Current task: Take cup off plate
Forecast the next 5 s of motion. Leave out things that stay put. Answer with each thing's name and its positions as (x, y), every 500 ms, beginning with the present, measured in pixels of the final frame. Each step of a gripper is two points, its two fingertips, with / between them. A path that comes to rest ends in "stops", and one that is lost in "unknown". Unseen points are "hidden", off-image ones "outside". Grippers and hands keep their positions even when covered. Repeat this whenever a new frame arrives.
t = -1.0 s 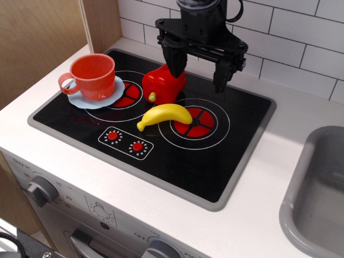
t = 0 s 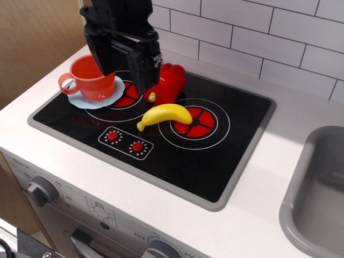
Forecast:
red cup: (91, 77) (91, 77) (91, 77) (91, 77) (91, 77) (91, 77) (91, 75) (96, 55) (150, 61) (181, 96) (196, 120)
black robot gripper: (106, 74)/(142, 92) (67, 53)/(97, 73) (27, 40)/(54, 59) (21, 58)/(47, 77) (35, 79)/(60, 97) (49, 91)/(71, 107) (56, 97)/(70, 106) (62, 81)/(72, 88) (107, 88)/(117, 95) (134, 123)/(144, 130) (149, 145)/(164, 158)

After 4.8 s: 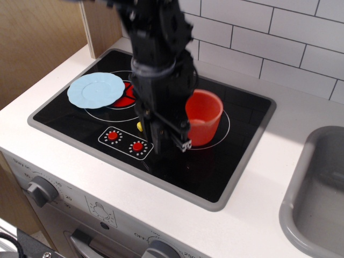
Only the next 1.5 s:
black robot gripper: (150, 146)/(161, 153) (147, 145)/(168, 165) (146, 122)/(175, 146) (142, 82)/(174, 106)

